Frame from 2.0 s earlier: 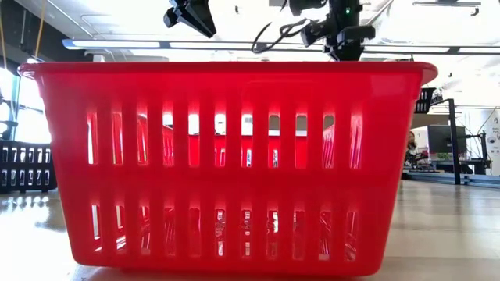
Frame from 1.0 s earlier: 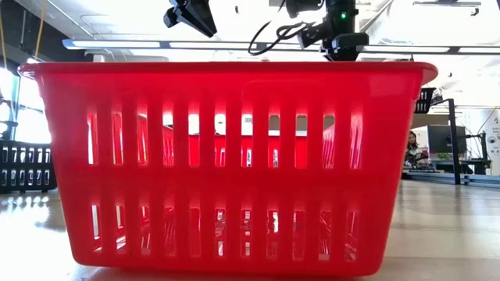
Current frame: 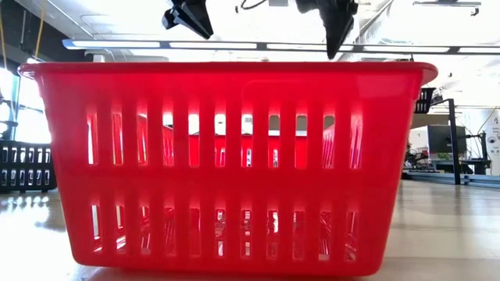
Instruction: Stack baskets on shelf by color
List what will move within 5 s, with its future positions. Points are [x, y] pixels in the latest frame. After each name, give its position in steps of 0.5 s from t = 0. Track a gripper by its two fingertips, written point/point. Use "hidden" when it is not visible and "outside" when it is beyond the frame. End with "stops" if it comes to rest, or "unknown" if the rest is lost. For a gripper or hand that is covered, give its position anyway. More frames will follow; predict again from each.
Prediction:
red plastic basket: hidden hidden hidden hidden hidden hidden hidden hidden hidden [190, 87] [213, 47]
robot's left gripper: [208, 38]/[211, 36] [205, 39]/[207, 37] [187, 41]/[188, 37] [179, 71]/[176, 64] [192, 106]/[190, 103] [193, 138]/[192, 139] [191, 160]/[190, 162] [190, 162]/[190, 162] [176, 140]/[176, 140] [181, 80]/[181, 80] [205, 16]/[205, 16]
robot's right gripper: [330, 57]/[331, 58] [318, 19]/[320, 22] [318, 1]/[320, 5] [316, 8]/[318, 11] [320, 15]/[323, 17] [325, 11]/[328, 13] stops

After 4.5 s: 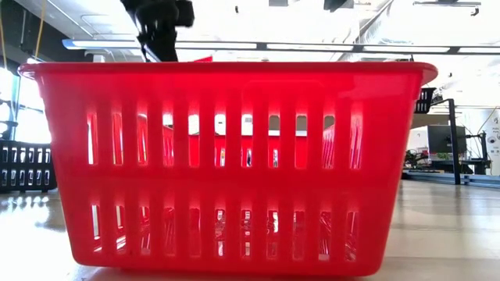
red plastic basket: [190, 87] [213, 47] [237, 6] [263, 30] [286, 51] [285, 61] [282, 69] hidden hidden hidden hidden
robot's left gripper: [181, 80]/[181, 80] [205, 16]/[205, 16] outside [268, 28]/[268, 28] [280, 51]/[280, 51] [281, 66]/[281, 66] [277, 69]/[277, 69] [278, 69]/[278, 69] [276, 70]/[277, 69] [275, 69]/[277, 69] [254, 47]/[255, 45]
robot's right gripper: [325, 12]/[329, 13] [327, 13]/[331, 15] [337, 22]/[341, 21] [339, 25]/[343, 24] [339, 25]/[343, 24] [338, 25]/[343, 25] [338, 25]/[343, 25] [338, 25]/[343, 25] [338, 25]/[343, 25] [338, 26]/[342, 25] [332, 29]/[335, 30]

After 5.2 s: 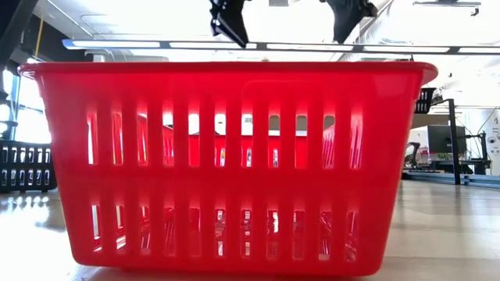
green plastic basket: hidden hidden hidden hidden hidden hidden hidden [489, 171] [489, 171] [488, 171] [486, 157]
robot's left gripper: [244, 47]/[245, 44] [205, 52]/[206, 48] [157, 53]/[156, 48] [145, 51]/[143, 46] [147, 51]/[145, 46] [149, 50]/[147, 45] stops
robot's right gripper: [335, 41]/[338, 43] [349, 57]/[352, 59] [346, 29]/[350, 34] outside outside outside outside outside outside outside outside

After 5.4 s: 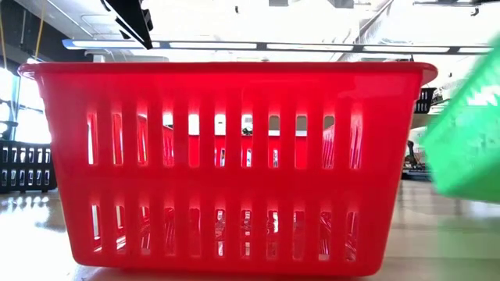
green plastic basket: [484, 129] [426, 80] [368, 31] [355, 46] [345, 62] hidden hidden hidden hidden hidden hidden
robot's left gripper: [152, 49]/[150, 43] [152, 49]/[150, 43] [152, 49]/[150, 43] [154, 53]/[154, 49] [155, 57]/[156, 53] [155, 60]/[157, 57] [155, 61]/[157, 58] [155, 61]/[157, 58] [155, 61]/[157, 58] [138, 63]/[140, 58] [92, 82]/[99, 78]
robot's right gripper: outside outside [363, 11]/[363, 11] [358, 34]/[358, 34] [346, 56]/[346, 56] [350, 74]/[350, 74] [351, 76]/[351, 76] [352, 77]/[352, 77] [350, 72]/[348, 72] [343, 55]/[343, 58] [331, 44]/[332, 47]

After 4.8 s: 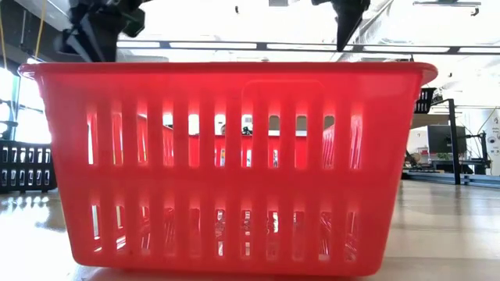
black plastic basket: [25, 166] [25, 166] [25, 166] [25, 166] [25, 166] [25, 166] [28, 166] [31, 165] [117, 137] hidden hidden
robot's left gripper: [110, 77]/[115, 73] [67, 82]/[75, 77] [27, 77]/[39, 74] outside outside outside outside outside [80, 114]/[80, 114] [136, 89]/[136, 89] [157, 88]/[157, 88]
robot's right gripper: [339, 48]/[339, 51] [324, 33]/[325, 37] [326, 22]/[325, 28] [328, 21]/[325, 26] [328, 21]/[325, 26] [328, 21]/[325, 26] [329, 21]/[326, 26] [329, 20]/[325, 25] outside outside outside

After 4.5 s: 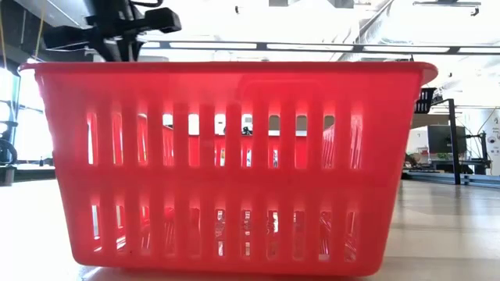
black plastic basket: hidden hidden hidden [220, 69] [229, 71] [238, 74] [250, 75] [254, 51] [270, 28] [313, 15] [358, 20]
robot's left gripper: [136, 89]/[136, 89] [157, 88]/[157, 88] [177, 85]/[177, 85] [202, 74]/[202, 74] [213, 68]/[213, 68] [216, 66]/[217, 65] [212, 69]/[222, 61] [211, 70]/[222, 59] [204, 37]/[213, 25] [201, 33]/[209, 21] [201, 33]/[209, 21]
robot's right gripper: outside outside [222, 19]/[217, 21] [231, 37]/[227, 37] [246, 52]/[245, 52] [250, 64]/[250, 64] [269, 70]/[269, 70] [267, 49]/[267, 49] [282, 18]/[282, 18] outside [379, 10]/[379, 10]

